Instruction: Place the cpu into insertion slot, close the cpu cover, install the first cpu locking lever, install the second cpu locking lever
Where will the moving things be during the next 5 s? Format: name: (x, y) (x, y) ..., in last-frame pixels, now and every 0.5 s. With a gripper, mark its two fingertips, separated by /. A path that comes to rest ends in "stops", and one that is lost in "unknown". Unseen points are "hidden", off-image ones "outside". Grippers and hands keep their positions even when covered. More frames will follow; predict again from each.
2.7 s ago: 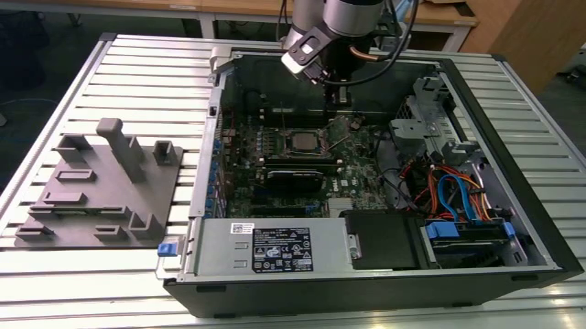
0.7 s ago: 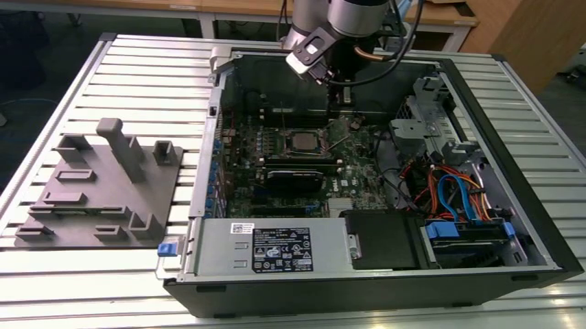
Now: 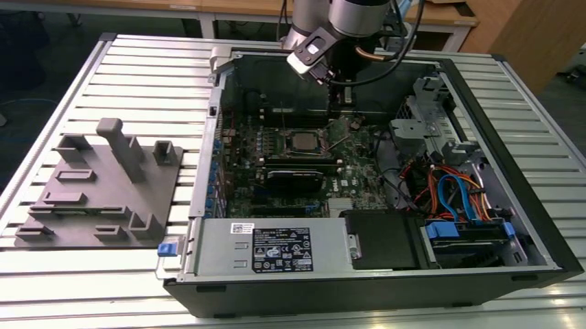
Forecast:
gripper: (330, 123)/(330, 123) (330, 123)/(330, 123) (331, 123)/(331, 123) (332, 123)/(331, 123) (334, 123)/(334, 123) (337, 123)/(337, 123) (341, 123)/(340, 123) (344, 124)/(344, 124) (346, 124)/(346, 124) stops

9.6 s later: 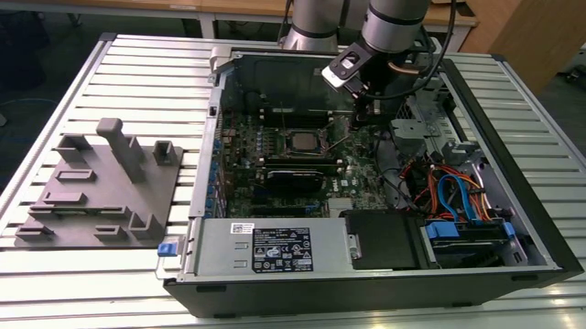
gripper: (353, 131)/(353, 131) (353, 133)/(353, 132) (348, 133)/(348, 133) (345, 133)/(345, 133) (343, 133)/(343, 133) (341, 133)/(341, 133) stops

